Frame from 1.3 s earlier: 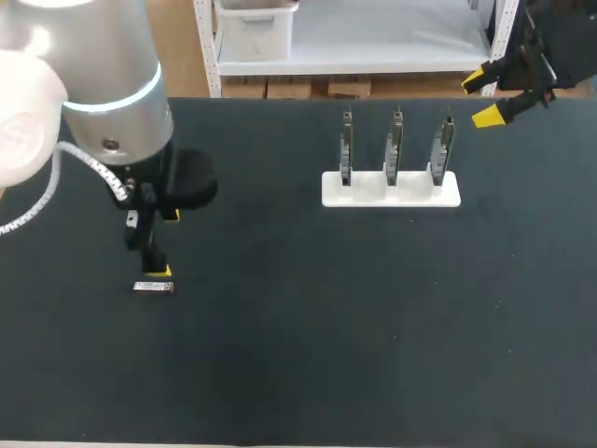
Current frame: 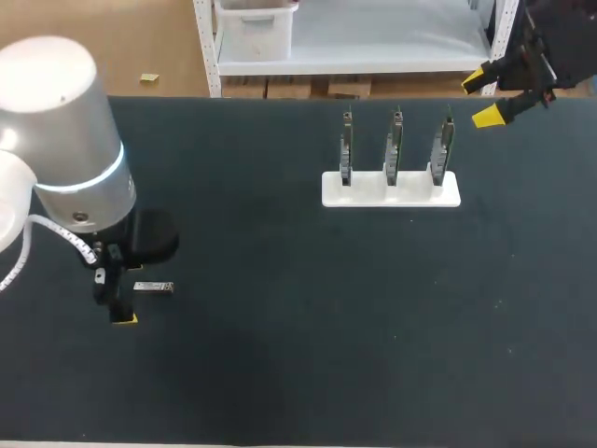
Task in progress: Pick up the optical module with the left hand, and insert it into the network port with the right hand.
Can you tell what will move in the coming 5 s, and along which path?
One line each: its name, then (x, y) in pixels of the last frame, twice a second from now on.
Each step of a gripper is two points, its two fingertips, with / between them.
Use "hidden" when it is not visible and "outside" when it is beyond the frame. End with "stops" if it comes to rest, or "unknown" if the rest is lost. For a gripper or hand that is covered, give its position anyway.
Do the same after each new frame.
silver optical module: (154, 287) (154, 288) (155, 288) (155, 288) (169, 225) (211, 115) (275, 52) (331, 49) (386, 46) (420, 56) (439, 71)
robot's left gripper: (134, 270)/(129, 319) (138, 270)/(132, 318) (141, 276)/(137, 315) (138, 290)/(137, 296) (154, 237)/(155, 244) (190, 116)/(193, 123) (284, 40)/(287, 46) (360, 41)/(361, 47) (398, 52)/(400, 57) (419, 69)/(420, 75) (438, 86)/(439, 92)

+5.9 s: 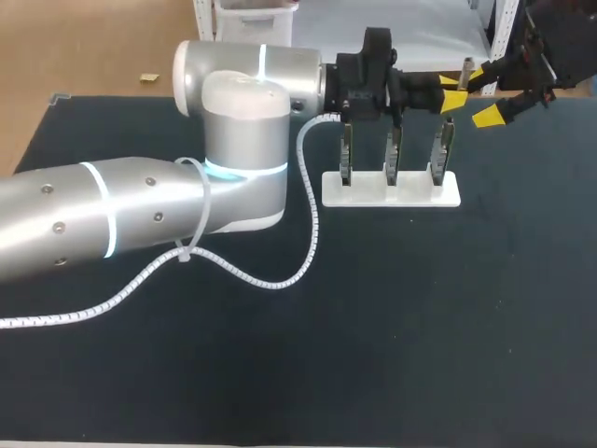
robot's right gripper: (474, 122)/(465, 91) (474, 122)/(465, 91) (474, 122)/(465, 91) (474, 122)/(465, 91) (474, 122)/(465, 91) (474, 122)/(465, 91) (474, 122)/(465, 91) (474, 122)/(465, 91) (474, 122)/(465, 91) (476, 105)/(467, 73) (476, 94)/(463, 62)

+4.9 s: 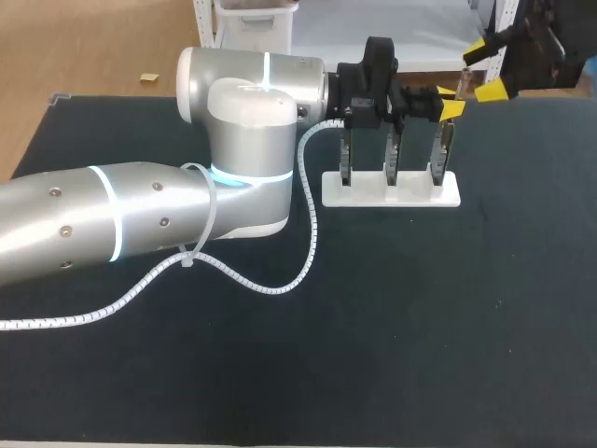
robot's left gripper: (459, 103)/(461, 107) (459, 103)/(461, 107) (459, 103)/(461, 107) (459, 103)/(461, 107) (459, 103)/(461, 107) (459, 103)/(461, 107) (458, 103)/(460, 108) (453, 93)/(464, 119) (442, 98)/(454, 134) (432, 105)/(443, 143) (432, 111)/(441, 149)
robot's right gripper: (476, 96)/(464, 63) (469, 94)/(455, 62) (464, 93)/(452, 61) (470, 97)/(455, 65) (472, 96)/(456, 65) (465, 87)/(457, 72) (461, 82)/(458, 78) stops

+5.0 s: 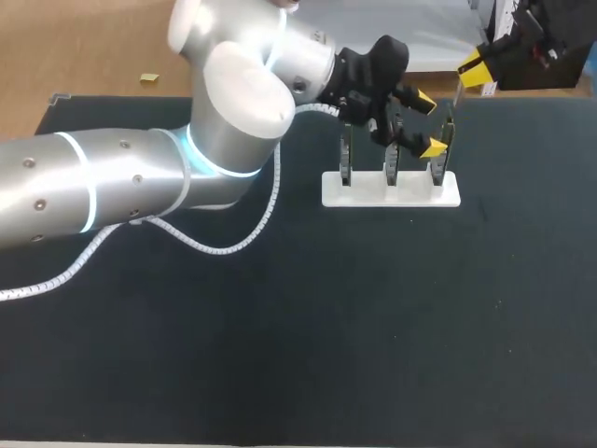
silver optical module: (462, 89) (463, 90) (464, 89) (464, 89) (464, 89) (461, 92) (458, 96) (455, 100) (453, 104) stops
robot's right gripper: (462, 81)/(460, 77) (463, 82)/(461, 77) (465, 82)/(463, 77) (465, 81)/(463, 76) (465, 81)/(463, 76) (463, 83)/(461, 78) (458, 89)/(456, 84) (455, 93)/(453, 88) (454, 99)/(452, 94) stops

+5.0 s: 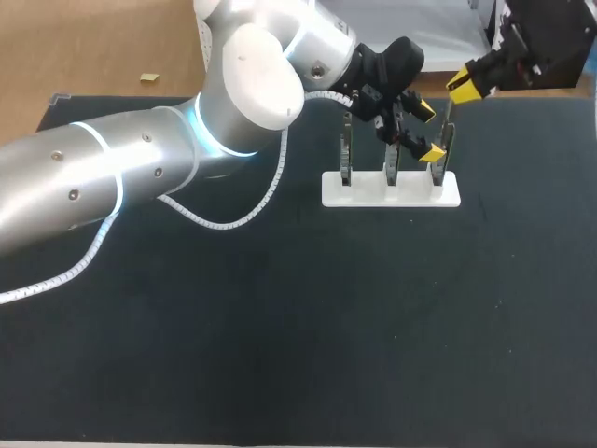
silver optical module: (451, 105) (451, 106) (451, 107) (451, 106) (450, 107) (449, 112) (448, 119) (448, 123) stops
robot's right gripper: (452, 98)/(451, 93) (452, 98)/(450, 93) (453, 99)/(451, 94) (451, 98)/(450, 92) (452, 99)/(450, 94) (451, 104)/(450, 98) (448, 101)/(445, 86) (458, 86)/(452, 69) (451, 89)/(451, 89) (452, 103)/(452, 103) (450, 106)/(450, 106)

